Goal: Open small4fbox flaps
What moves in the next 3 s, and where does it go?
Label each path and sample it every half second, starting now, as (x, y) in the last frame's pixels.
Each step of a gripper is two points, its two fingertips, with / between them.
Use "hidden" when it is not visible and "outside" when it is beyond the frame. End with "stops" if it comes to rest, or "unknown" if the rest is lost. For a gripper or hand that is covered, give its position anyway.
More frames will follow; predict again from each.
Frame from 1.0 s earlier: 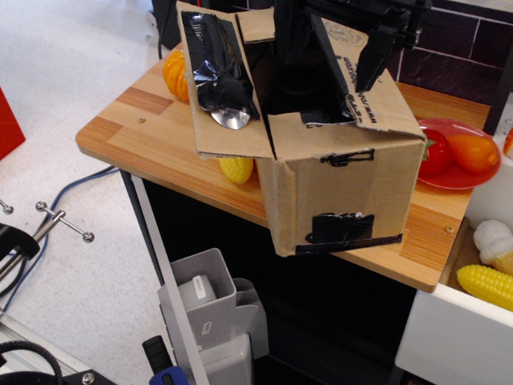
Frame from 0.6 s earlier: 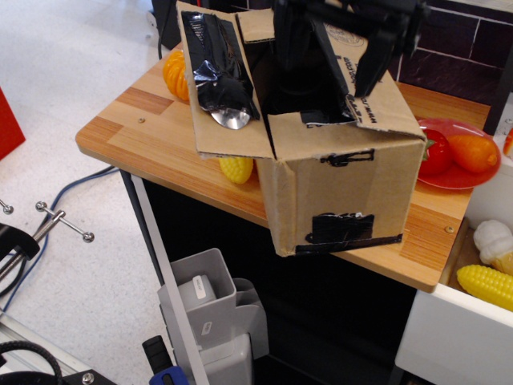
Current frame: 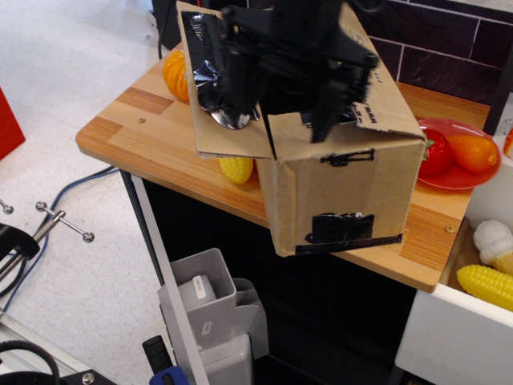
cardboard box: (309, 124) (308, 125) (309, 125) (318, 121) (327, 118) (332, 117) (333, 116)
black robot gripper: (242, 114)/(316, 142) (232, 112)/(302, 140) (254, 109)/(321, 139) (276, 86)/(340, 116) (315, 45)/(379, 83) (359, 42)/(421, 79) (374, 48)/(435, 83)

